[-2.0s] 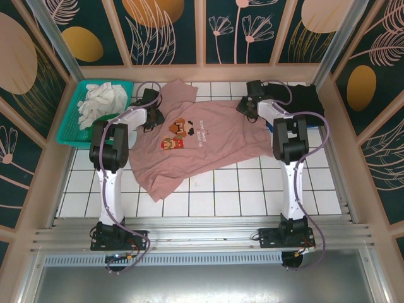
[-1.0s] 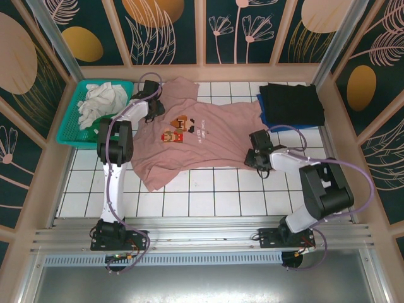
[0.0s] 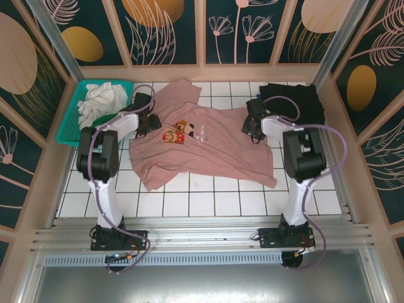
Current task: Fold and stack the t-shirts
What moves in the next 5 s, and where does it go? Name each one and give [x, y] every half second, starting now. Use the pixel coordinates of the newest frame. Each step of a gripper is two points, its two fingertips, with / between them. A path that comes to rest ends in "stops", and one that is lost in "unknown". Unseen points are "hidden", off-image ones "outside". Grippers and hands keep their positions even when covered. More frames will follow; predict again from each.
robot's left gripper: [147, 129]/[156, 125] [149, 173]/[160, 169] [165, 180]/[166, 180] [185, 182]/[185, 182] [159, 176]/[177, 171] [145, 147]/[157, 141] [142, 140]/[155, 135] [142, 137]/[154, 132] [140, 137]/[154, 133] [139, 147]/[152, 142] [141, 142]/[153, 137]
robot's right gripper: [248, 129]/[255, 133] [245, 106]/[254, 111] [253, 130]/[265, 136] [248, 162]/[261, 167] [225, 150]/[238, 153] [236, 149]/[248, 153] [180, 163]/[190, 160] [169, 188]/[178, 183] [188, 197]/[199, 189] [144, 175]/[153, 167] [147, 189]/[154, 182]

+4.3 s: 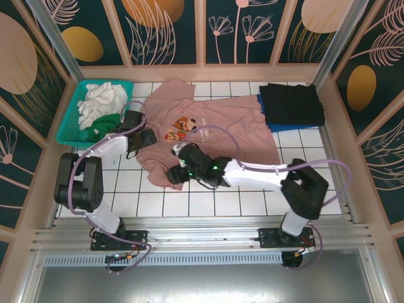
pink printed t-shirt: [200, 133] [199, 134] [199, 136] [198, 137] [198, 138] [198, 138] [198, 138] [197, 136] [196, 141] [197, 137] [197, 137]
robot's left gripper: [136, 144]/[150, 139] [140, 142]/[153, 137] [140, 141]/[152, 137] [136, 139]/[149, 134] [132, 173]/[146, 166] [139, 198]/[151, 190] [144, 193]/[144, 193] [138, 172]/[138, 172] [124, 173]/[124, 173] [128, 149]/[128, 149] [138, 134]/[138, 134]
robot's right gripper: [170, 174]/[182, 167] [148, 187]/[156, 179] [146, 209]/[150, 201] [157, 203]/[164, 192] [256, 165]/[267, 173] [270, 164]/[277, 172] [271, 163]/[275, 167] [271, 161]/[271, 161] [276, 165]/[276, 165] [273, 151]/[273, 151] [268, 143]/[268, 143]

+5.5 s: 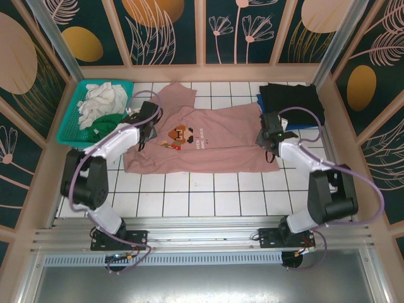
pink printed t-shirt: [197, 137] [197, 138] [196, 141] [193, 145] stops
robot's left gripper: [133, 136]/[145, 132] [139, 163]/[146, 160] [133, 173]/[141, 169] [143, 168]/[153, 164] [153, 170]/[153, 170] [146, 175]/[152, 172] [150, 169]/[150, 169] [160, 141]/[162, 141] [157, 118]/[170, 116] [151, 96]/[164, 93] [155, 97]/[168, 95]
robot's right gripper: [263, 139]/[273, 143] [258, 160]/[265, 163] [265, 166]/[271, 170] [258, 154]/[266, 158] [258, 154]/[265, 158] [258, 154]/[266, 158] [258, 155]/[265, 159] [256, 155]/[263, 159] [251, 135]/[258, 138] [249, 105]/[257, 107] [250, 105]/[257, 107]

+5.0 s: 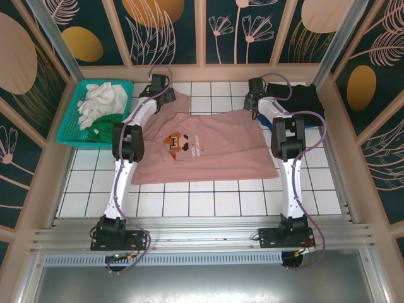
pink printed t-shirt: [193, 145] [193, 145] [194, 145] [194, 146] [196, 149] [197, 154] [198, 155] [198, 154] [198, 154] [199, 153] [201, 151]
robot's left gripper: [155, 97]/[168, 94] [161, 97]/[161, 97] [160, 83]/[160, 83] [158, 92]/[158, 92] [145, 115]/[145, 115] [135, 135]/[135, 135] [133, 136]/[133, 136] [134, 139]/[134, 139] [134, 140]/[134, 140] [132, 123]/[132, 123] [139, 114]/[139, 114]
robot's right gripper: [250, 105]/[257, 107] [253, 108]/[254, 109] [247, 107]/[253, 109] [247, 108]/[248, 108] [257, 107]/[257, 107] [260, 127]/[260, 127] [261, 127]/[268, 132] [254, 128]/[260, 131] [256, 129]/[256, 129] [263, 116]/[263, 116] [264, 120]/[265, 121]

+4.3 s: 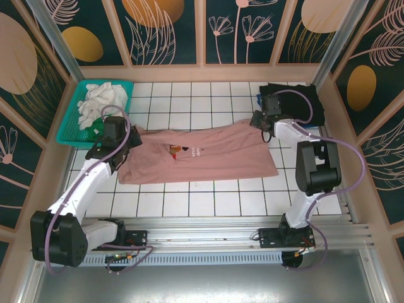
robot's left gripper: [133, 133]/[133, 133] [136, 111]/[136, 111] [140, 116]/[140, 116] [140, 115]/[140, 115] [152, 110]/[152, 110] [155, 119]/[155, 119] [154, 119]/[154, 119] [153, 119]/[153, 119] [153, 116]/[153, 116] stops
robot's right gripper: [259, 121]/[259, 121] [265, 115]/[267, 115] [261, 126]/[266, 128] [258, 142]/[263, 145] [260, 162]/[265, 165] [257, 161]/[263, 163] [265, 144]/[269, 146] [266, 127]/[269, 128] [264, 130]/[270, 132] [262, 130]/[270, 133] [262, 130]/[266, 132]

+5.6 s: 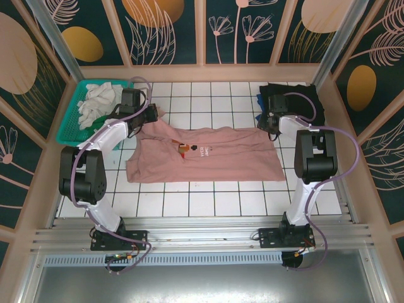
pink printed t-shirt: [203, 154] [203, 154] [203, 153] [206, 150] [209, 148] [210, 150] [210, 150] [210, 146] [210, 142] stops
robot's left gripper: [154, 111]/[154, 111] [154, 112]/[154, 112] [153, 109]/[153, 109] [143, 108]/[143, 108] [143, 112]/[143, 112] [144, 119]/[144, 119] [146, 122]/[146, 122] [146, 119]/[146, 119] [147, 103]/[147, 103] [147, 103]/[147, 103] [146, 88]/[146, 88]
robot's right gripper: [262, 124]/[268, 126] [261, 126]/[269, 129] [264, 127]/[264, 127] [281, 116]/[281, 116] [278, 121]/[279, 121] [275, 134]/[279, 136] [271, 129]/[276, 133] [269, 127]/[272, 129] [272, 118]/[273, 118] [278, 110]/[278, 110] [277, 103]/[278, 104]

